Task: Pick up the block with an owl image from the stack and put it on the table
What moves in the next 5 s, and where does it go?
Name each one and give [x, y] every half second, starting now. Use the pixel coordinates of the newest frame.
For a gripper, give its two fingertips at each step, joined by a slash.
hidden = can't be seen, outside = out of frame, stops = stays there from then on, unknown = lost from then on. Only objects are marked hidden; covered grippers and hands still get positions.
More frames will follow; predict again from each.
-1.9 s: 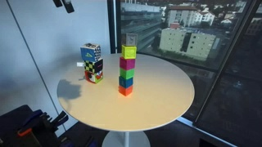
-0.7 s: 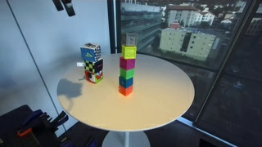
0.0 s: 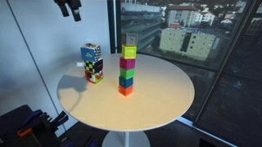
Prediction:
gripper: [77, 22]/[67, 18] [82, 27]/[70, 23] [88, 29]/[73, 26] [93, 28]/[78, 26] [93, 28]/[78, 26] [92, 32]/[77, 29] [93, 34]/[79, 33] [94, 40]/[80, 39] [95, 44]/[82, 43] [96, 47]/[83, 46] [96, 48]/[83, 47]

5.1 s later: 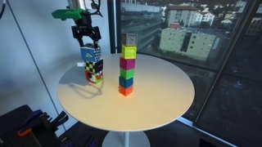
blue patterned soft block: [90, 53] [90, 53] [92, 54] [88, 70] [79, 79] [73, 82] stops
black checkered soft block: [93, 65] [94, 66] [94, 66] [74, 60] [68, 58] stops
red and green picture block: [94, 76] [94, 76] [95, 76] [77, 70] [72, 68] stops
gripper: [96, 48]/[83, 47] [96, 50]/[83, 49] [94, 52]/[86, 51] [91, 52]/[90, 52] [89, 49]/[88, 49] [90, 49]/[86, 49] [91, 48]/[79, 47] [88, 43]/[78, 42] [84, 39]/[74, 38] [81, 33]/[71, 33] [80, 28]/[68, 27]

